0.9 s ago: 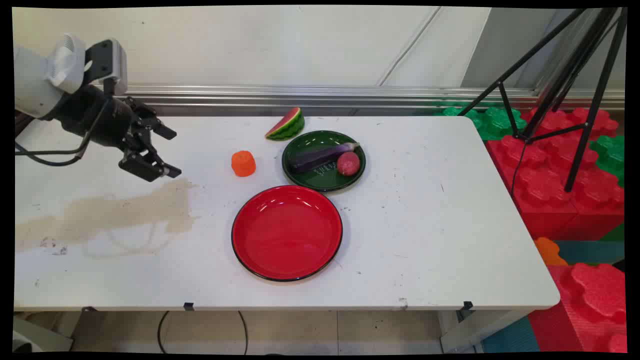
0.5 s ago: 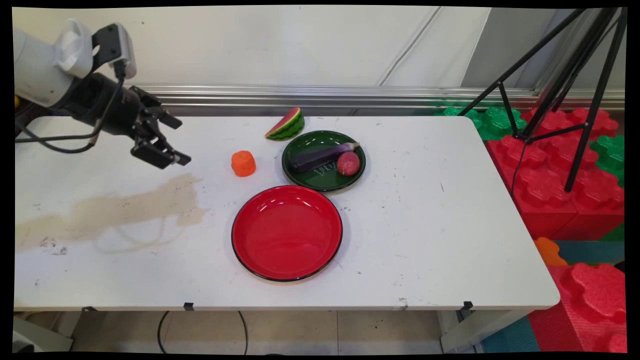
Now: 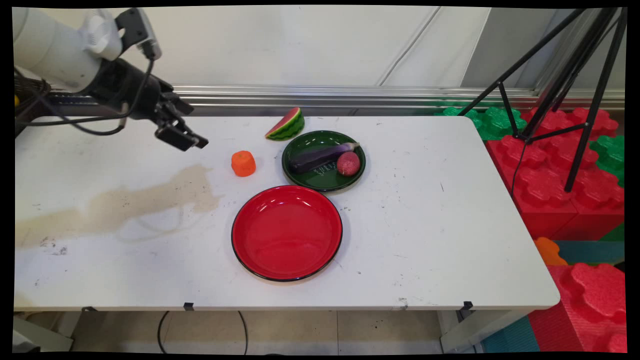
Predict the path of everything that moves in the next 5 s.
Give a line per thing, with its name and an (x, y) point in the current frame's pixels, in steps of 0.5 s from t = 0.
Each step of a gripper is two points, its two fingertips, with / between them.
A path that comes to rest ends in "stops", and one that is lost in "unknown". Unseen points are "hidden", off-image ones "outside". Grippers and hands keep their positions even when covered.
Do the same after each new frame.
purple eggplant: (322, 156) (322, 156) (322, 156) (322, 156) (322, 156) (322, 156) (322, 156) (322, 156) (315, 140) (292, 123) (258, 115)
black robot gripper: (206, 143)/(192, 110) (232, 134)/(214, 103) (262, 133)/(245, 106) (292, 143)/(279, 118) (312, 153)/(303, 128) (313, 161)/(306, 138) (311, 169)/(305, 148) (310, 166)/(306, 154) (307, 148)/(303, 137) (283, 130)/(278, 120) (248, 123)/(243, 113)

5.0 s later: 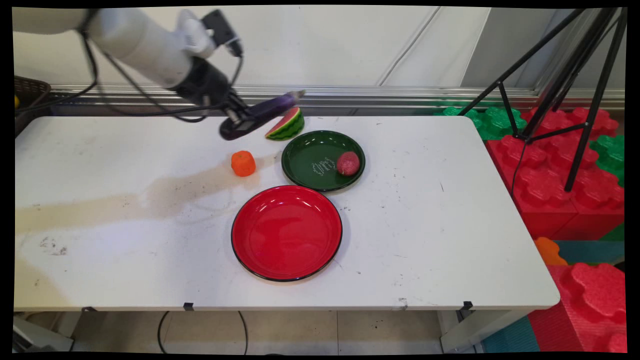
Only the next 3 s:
purple eggplant: (258, 115) (215, 133) (209, 150) (212, 166) (216, 182) (224, 192) (223, 198)
black robot gripper: (248, 123)/(243, 113) (205, 141)/(201, 130) (201, 158)/(197, 147) (205, 175)/(202, 164) (211, 190)/(208, 179) (219, 199)/(215, 186) (221, 209)/(216, 185)

